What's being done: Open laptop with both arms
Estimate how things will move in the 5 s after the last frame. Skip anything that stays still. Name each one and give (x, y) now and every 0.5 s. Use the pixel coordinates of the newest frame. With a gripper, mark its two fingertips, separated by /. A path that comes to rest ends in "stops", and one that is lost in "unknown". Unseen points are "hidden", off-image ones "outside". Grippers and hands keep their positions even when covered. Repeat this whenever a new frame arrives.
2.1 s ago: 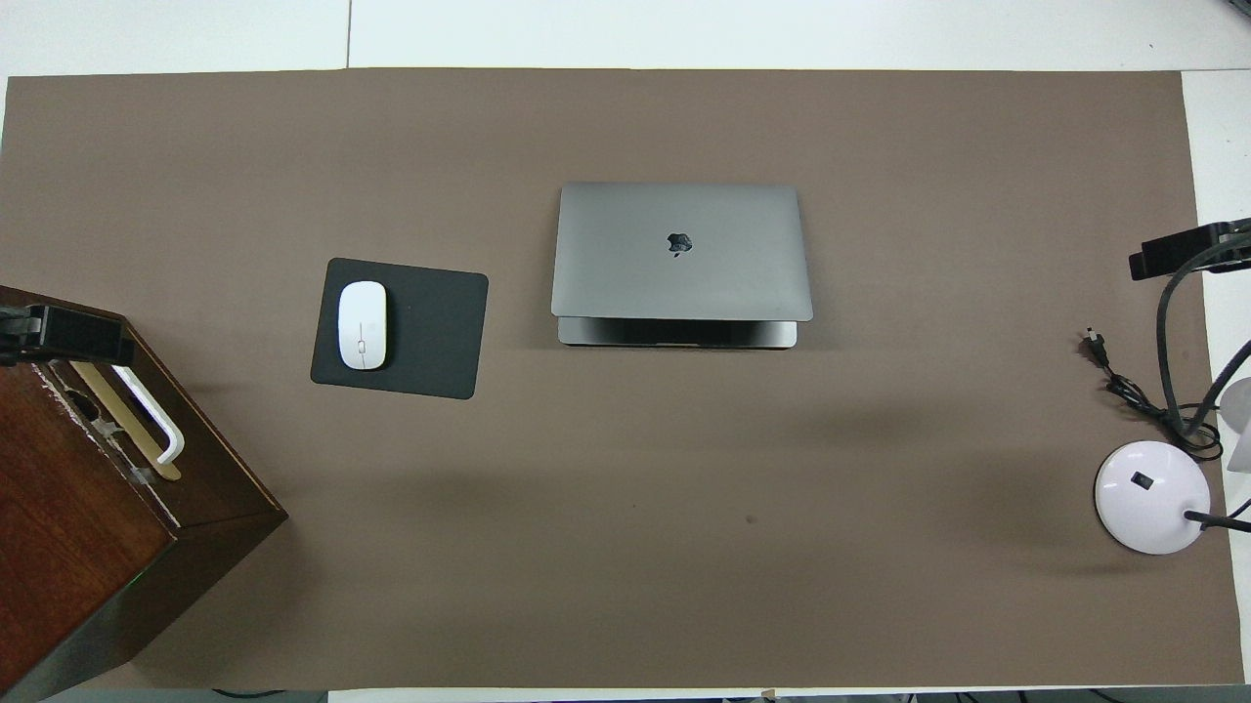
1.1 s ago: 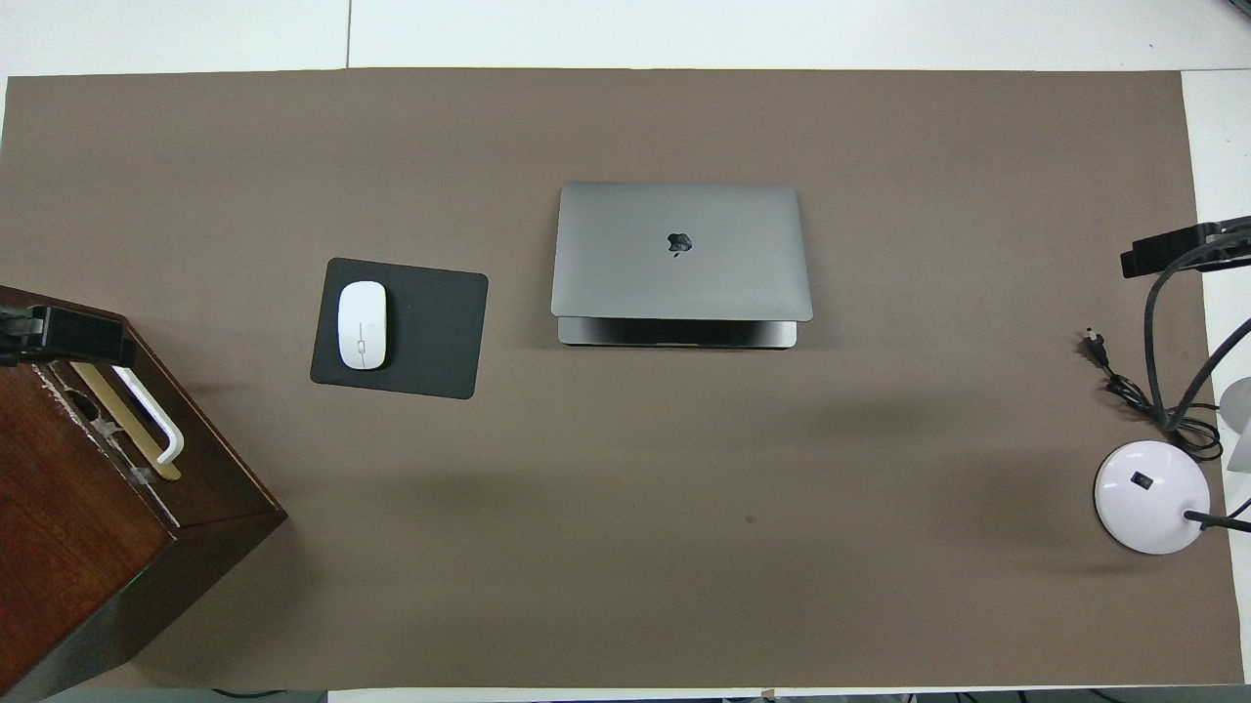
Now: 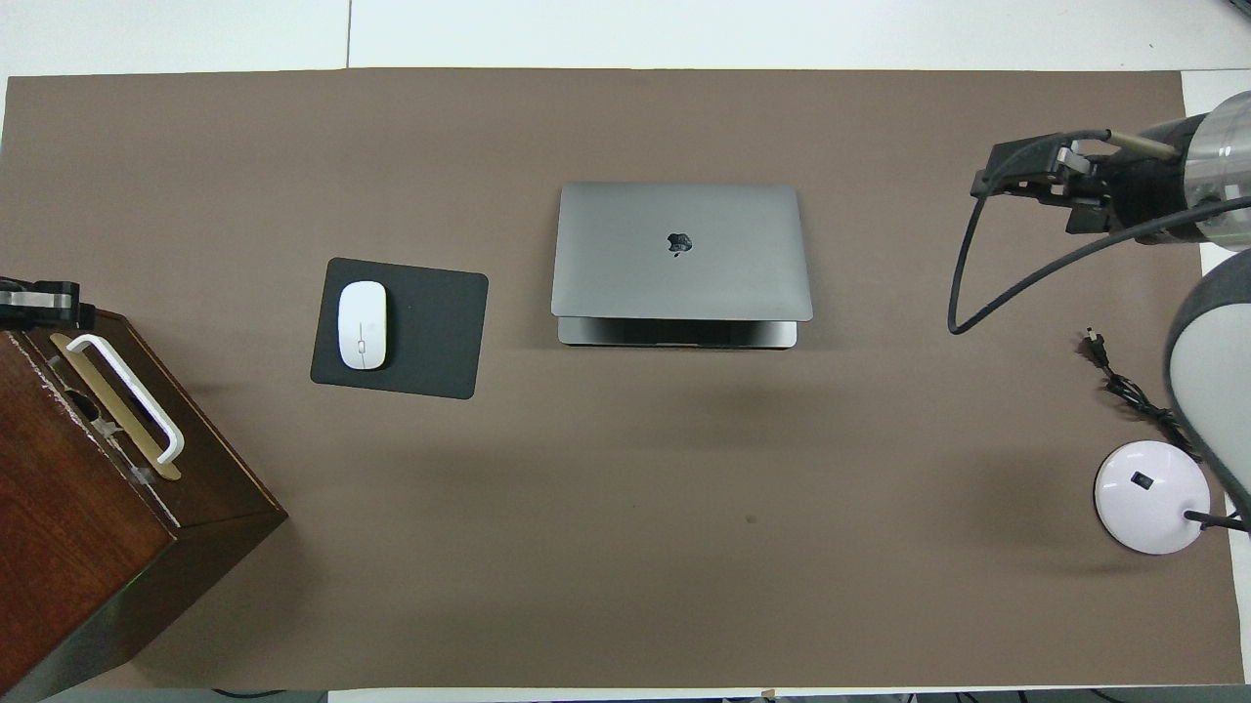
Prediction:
robot's left gripper: (80, 314)/(79, 314) (120, 284)/(119, 284) (271, 307)/(270, 307) (400, 367)/(399, 367) (470, 379)/(469, 379) (510, 378)/(509, 378) (530, 359)/(530, 358) (551, 341)/(550, 341) (563, 325)/(562, 325) stops
robot's right gripper: (1068, 217)/(980, 184) (934, 191)/(862, 128) (848, 189)/(801, 109) (771, 198)/(742, 109) (721, 238)/(701, 159) (688, 278)/(673, 206) (671, 300)/(659, 234) (667, 341)/(660, 277) (678, 354)/(670, 291) (687, 352)/(679, 289) (696, 353)/(689, 290)

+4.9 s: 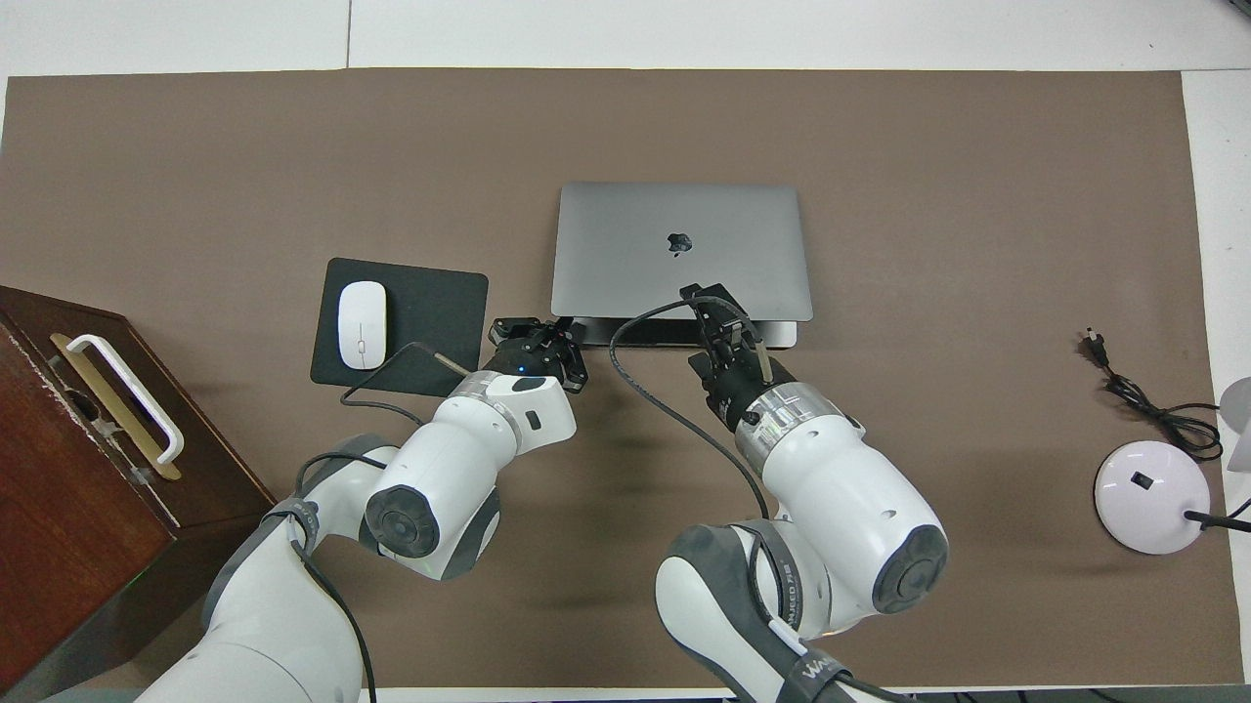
robot's right gripper: (694, 353)/(687, 290) (704, 349)/(696, 288) (710, 340)/(701, 277) (711, 339)/(701, 277) (702, 325)/(693, 262) (695, 310)/(686, 246) (696, 299)/(687, 235) (691, 267)/(682, 197) (687, 241)/(678, 167) (704, 211)/(694, 131) (725, 179)/(713, 95)

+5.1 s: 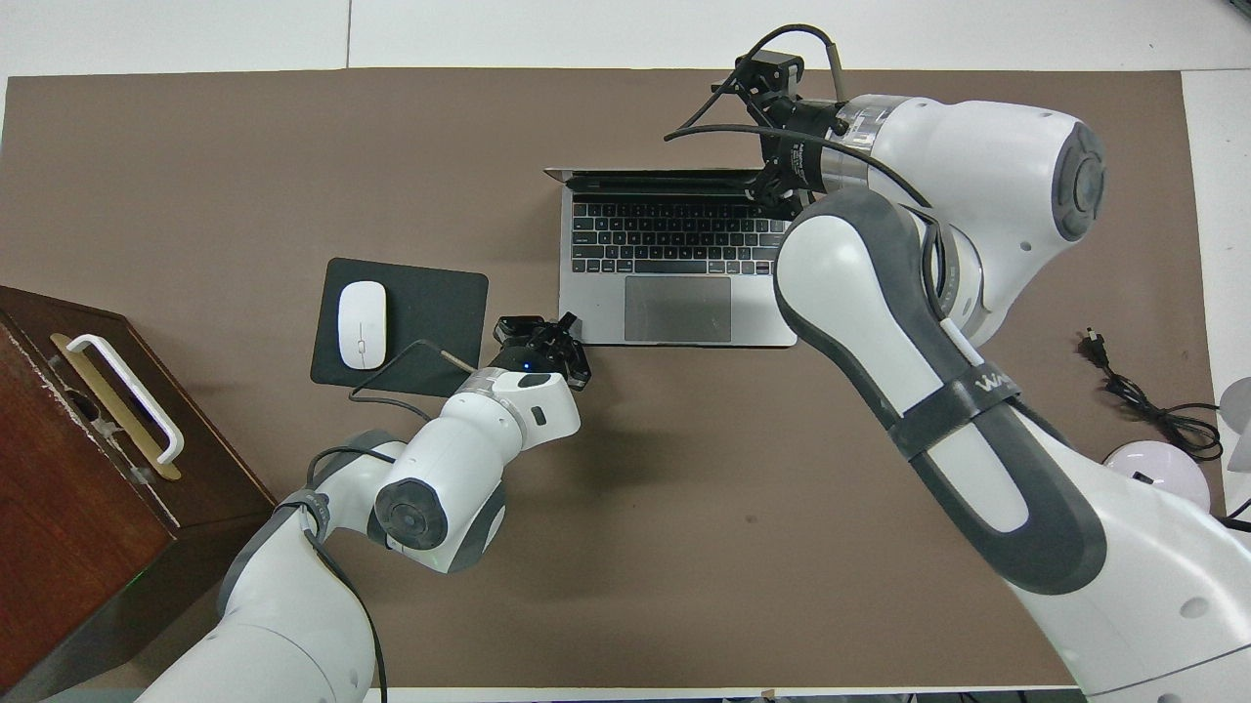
robot's left gripper: (570, 315)/(569, 315) (570, 315)/(569, 315) (570, 315)/(569, 315) (570, 315)/(569, 315) (570, 315)/(569, 315) (574, 312)/(573, 312) (577, 301)/(577, 301) (533, 296)/(532, 295) (421, 271)/(420, 271) (298, 263)/(280, 260) (231, 285)/(142, 275)
robot's right gripper: (730, 174)/(717, 90) (757, 149)/(745, 63) (760, 135)/(746, 48) (760, 133)/(745, 45) (763, 145)/(745, 54) (868, 185)/(834, 87) (1125, 246)/(1045, 181) outside/(1204, 253) outside/(1246, 287) outside/(1220, 283) outside/(1214, 267)

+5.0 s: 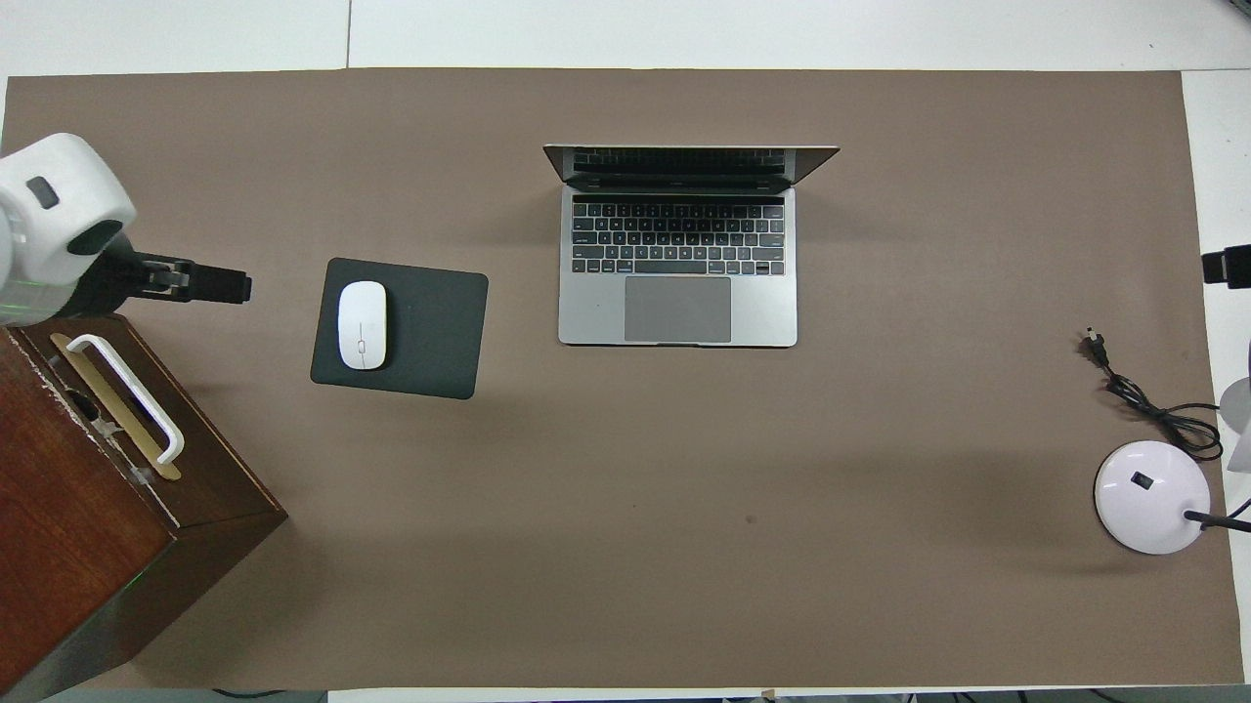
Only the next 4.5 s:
robot's left gripper: (241, 284)/(157, 275) (151, 317)/(49, 304) (113, 338)/(5, 328) stops
robot's right gripper: outside/(1215, 265) outside/(1175, 286) outside/(1171, 288) outside/(1163, 295) outside/(1162, 298) outside/(1185, 300) outside/(1170, 309) outside/(1151, 311) stops

